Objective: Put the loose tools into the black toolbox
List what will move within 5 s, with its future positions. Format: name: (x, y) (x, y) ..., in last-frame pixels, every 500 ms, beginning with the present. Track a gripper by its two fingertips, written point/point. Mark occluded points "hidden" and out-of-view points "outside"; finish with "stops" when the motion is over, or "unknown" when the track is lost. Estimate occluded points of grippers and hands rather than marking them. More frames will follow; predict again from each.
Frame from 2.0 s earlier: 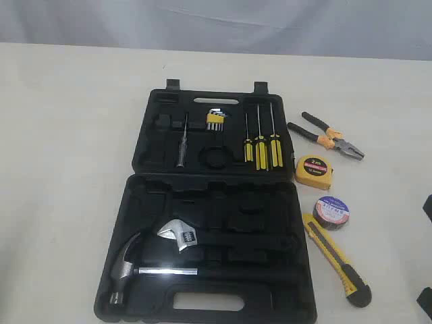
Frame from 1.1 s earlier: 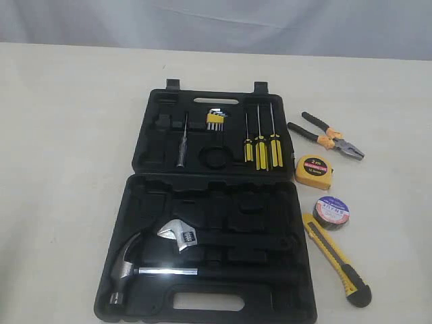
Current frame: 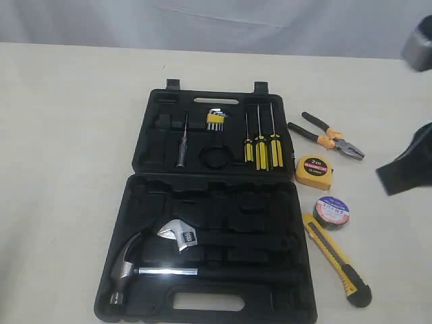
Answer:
yellow utility knife: (338, 261) (338, 261) (338, 261) (337, 261) (336, 262) (319, 211) (290, 126) (156, 70) (146, 115) (153, 127) (154, 131)
robot's right gripper: (397, 172)/(397, 172) (350, 249)/(350, 249) (326, 260)/(359, 242) (320, 264)/(351, 246) (327, 271)/(351, 258) (337, 261)/(355, 251) (279, 138)/(302, 135) (147, 77)/(172, 76) (133, 121)/(153, 120) (144, 133)/(163, 131) (145, 136)/(163, 133)

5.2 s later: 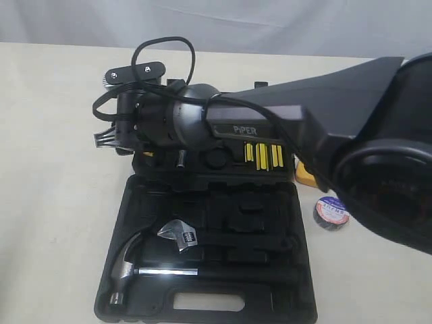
robot's right gripper: (135, 139)/(176, 131) (132, 132)/(180, 122) (145, 121)/(164, 117) (162, 133)/(162, 133) (164, 132)/(164, 132) (156, 127)/(156, 127) (153, 132)/(153, 132) (145, 78)/(145, 78) (261, 46)/(261, 46) (397, 115)/(397, 115) (344, 159)/(344, 159)

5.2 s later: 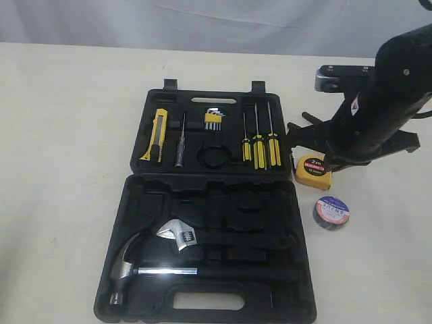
yellow tape measure: (314, 172) (314, 172) (314, 172) (317, 171) (317, 172) (327, 131) (190, 155) (153, 183) (148, 192) (151, 196) (151, 197)
robot's right gripper: (327, 165)/(332, 165) (296, 158)/(343, 162) (305, 145)/(352, 153) (294, 171)/(337, 178) (295, 169)/(334, 175) (300, 126)/(347, 129) (160, 153)/(212, 147) (121, 191)/(167, 182) (125, 192)/(169, 181) (127, 199)/(172, 186) (125, 204)/(177, 189)

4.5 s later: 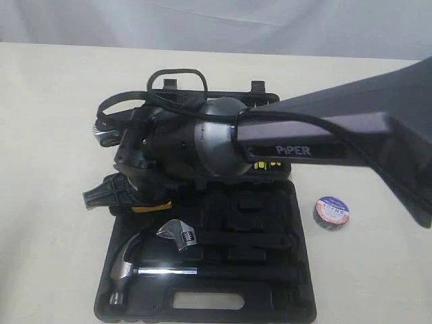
robot's right gripper: (127, 199)/(172, 186) (125, 204)/(177, 189) (138, 184)/(173, 169) (149, 209)/(149, 209) (135, 192)/(135, 192) (129, 194)/(129, 194) (146, 190)/(146, 190) (201, 104)/(201, 104) (282, 92)/(282, 92) (358, 204)/(358, 204) (370, 203)/(371, 203)

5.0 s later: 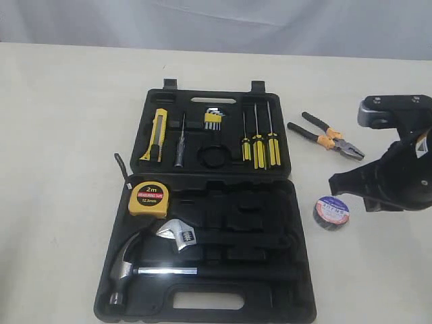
roll of electrical tape: (331, 213) (331, 213) (331, 213) (323, 212) (282, 207) (243, 185) (212, 148) (205, 139) (214, 151) stops
robot's right gripper: (370, 203)/(371, 203) (328, 199)/(376, 197) (315, 208)/(360, 206) (319, 214)/(355, 212) (298, 192)/(335, 190) (216, 190)/(253, 177) (190, 149)/(224, 135) (185, 147)/(214, 134) (199, 155)/(228, 143) (200, 162)/(231, 149) (200, 149)/(231, 136)

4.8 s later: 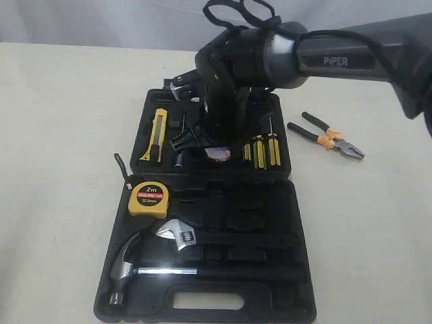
robot's right gripper: (200, 160)/(237, 144) (216, 146)/(217, 146) (215, 159)/(215, 159) (204, 153)/(204, 153) (212, 156)/(212, 156) (212, 149)/(212, 149) (258, 98)/(258, 98) (366, 125)/(366, 125) (326, 138)/(361, 123) (325, 157)/(356, 140) (335, 154)/(368, 143)

